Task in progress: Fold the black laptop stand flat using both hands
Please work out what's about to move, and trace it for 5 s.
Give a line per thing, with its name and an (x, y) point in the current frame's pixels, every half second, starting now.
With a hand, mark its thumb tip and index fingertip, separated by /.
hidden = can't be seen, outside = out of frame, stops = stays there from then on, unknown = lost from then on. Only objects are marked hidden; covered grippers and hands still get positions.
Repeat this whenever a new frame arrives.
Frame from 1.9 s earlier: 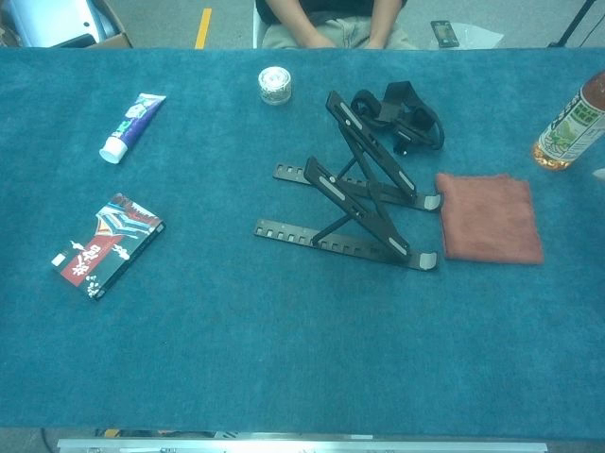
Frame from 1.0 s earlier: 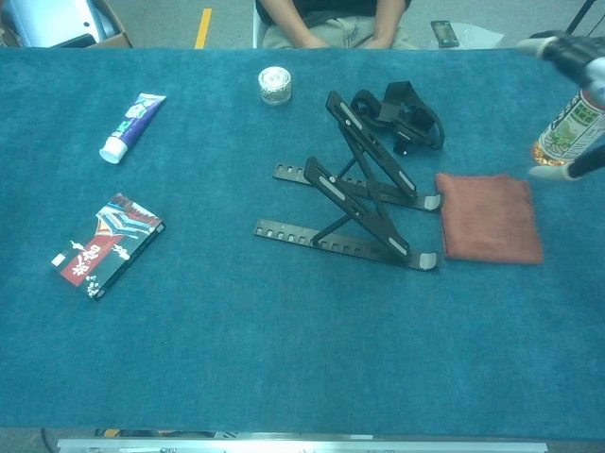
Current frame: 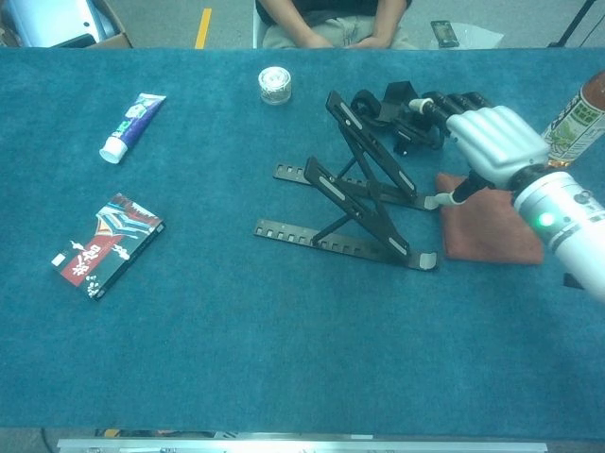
black folding laptop stand: (354, 195) (354, 195) (354, 194) (348, 183) (339, 166) (337, 164) (337, 164) (337, 164) (337, 164) (338, 162) (359, 158)
right robot hand: (432, 199)/(410, 104) (409, 204)/(388, 115) (394, 201)/(382, 113) (378, 187)/(368, 99) (366, 166)/(350, 77) (376, 159)/(358, 55) (366, 176)/(331, 48) (310, 232)/(248, 101) (269, 289)/(197, 176) (285, 271)/(225, 178) (320, 233)/(274, 132)

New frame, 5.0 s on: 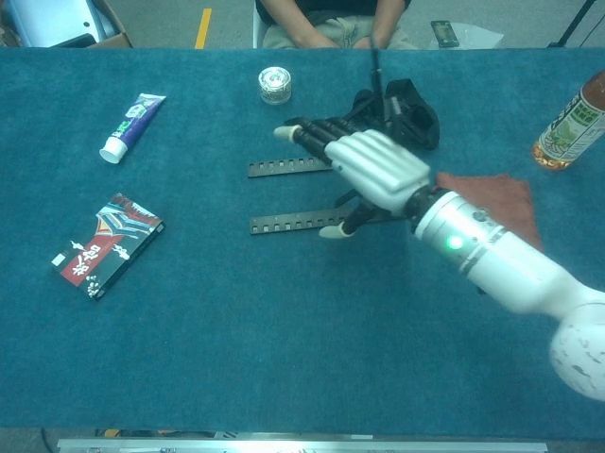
black folding laptop stand: (359, 158) (388, 149) (390, 152) (392, 153) (397, 158) stops
right robot hand: (320, 233)/(274, 132) (372, 226)/(337, 122) (365, 254)/(325, 156) (375, 269)/(334, 178) (390, 268)/(351, 179) (333, 243)/(294, 144) (319, 222)/(288, 129) (332, 226)/(311, 142) (340, 224)/(323, 148) (345, 221)/(330, 141) (346, 219)/(331, 133)

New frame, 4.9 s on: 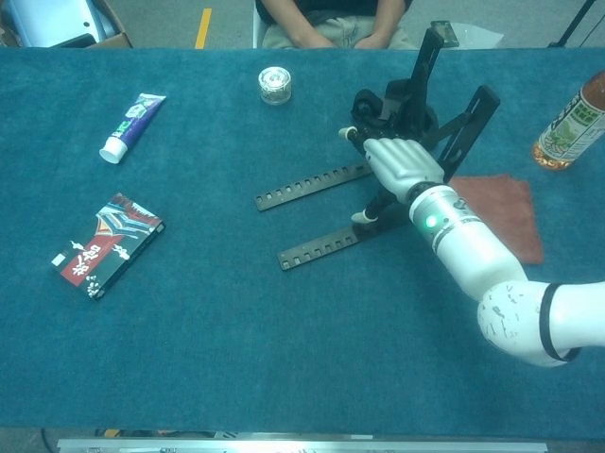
black folding laptop stand: (397, 158) (397, 158) (397, 158) (397, 158) (397, 158) (391, 160) (369, 179) (343, 206) stops
right robot hand: (352, 217)/(339, 133) (323, 226)/(299, 132) (315, 201)/(273, 71) (388, 163)/(362, 16) (444, 173)/(426, 33) (437, 194)/(416, 59) (395, 220)/(362, 83) (364, 237)/(316, 103) (396, 231)/(346, 119) (386, 238)/(333, 146) (359, 242)/(307, 158)

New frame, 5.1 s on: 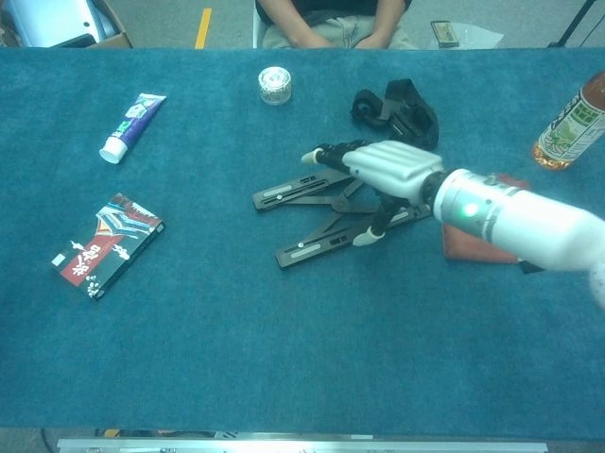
black folding laptop stand: (343, 206) (343, 206) (340, 200) (343, 187) (344, 184) (344, 184) (341, 189) (340, 190) (340, 191) (331, 206) (319, 228)
right robot hand: (354, 243)/(302, 160) (303, 260)/(249, 184) (276, 257)/(224, 181) (271, 225)/(234, 143) (322, 196)/(308, 118) (349, 192)/(343, 121) (348, 208)/(338, 138) (355, 205)/(345, 133) (340, 206)/(332, 137) (337, 226)/(325, 155) (332, 245)/(320, 170)

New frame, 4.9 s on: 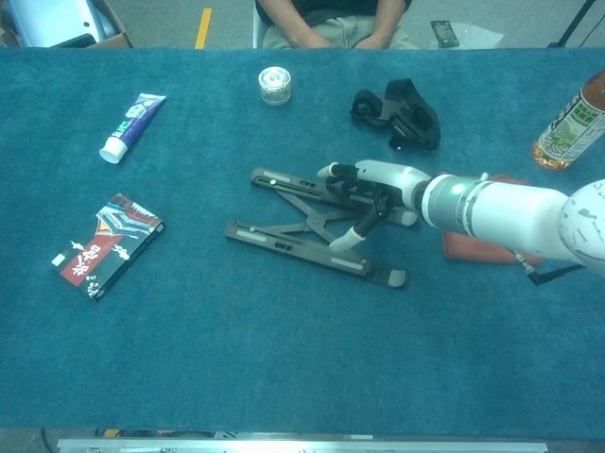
black folding laptop stand: (320, 226) (315, 235) (313, 239) (313, 239) (313, 239) (313, 239) (313, 239) (313, 239) (312, 240) (309, 242) (307, 249)
right robot hand: (330, 247)/(318, 174) (341, 234)/(330, 157) (349, 232)/(337, 153) (343, 245)/(333, 167) (332, 255)/(323, 177) (322, 256)/(316, 181) (318, 253)/(313, 179) (314, 253)/(310, 181) (308, 255)/(305, 183) (302, 260)/(298, 187) (290, 271)/(284, 195)
left robot hand: outside (0, 245)/(30, 148) (52, 271)/(97, 173) (132, 284)/(187, 192) (180, 278)/(230, 191) (207, 272)/(249, 188) (221, 270)/(255, 186) (232, 269)/(266, 187) (240, 264)/(271, 184) (241, 262)/(271, 180) (243, 260)/(271, 178)

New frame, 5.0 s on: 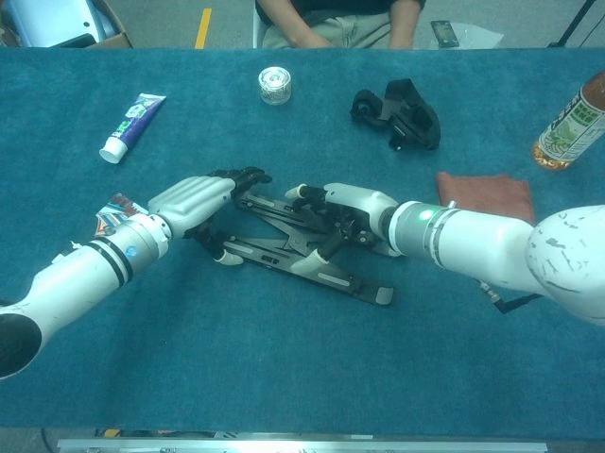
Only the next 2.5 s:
black folding laptop stand: (307, 248) (303, 255) (300, 259) stops
right robot hand: (291, 270)/(285, 194) (277, 284)/(269, 208) (275, 281)/(265, 200) (303, 258)/(289, 167) (394, 204)/(387, 94) (468, 178)/(474, 57)
left robot hand: (243, 260)/(271, 178) (243, 260)/(270, 179) (237, 254)/(263, 172) (209, 228)/(231, 140) (125, 172)/(128, 68) (49, 144)/(33, 26)

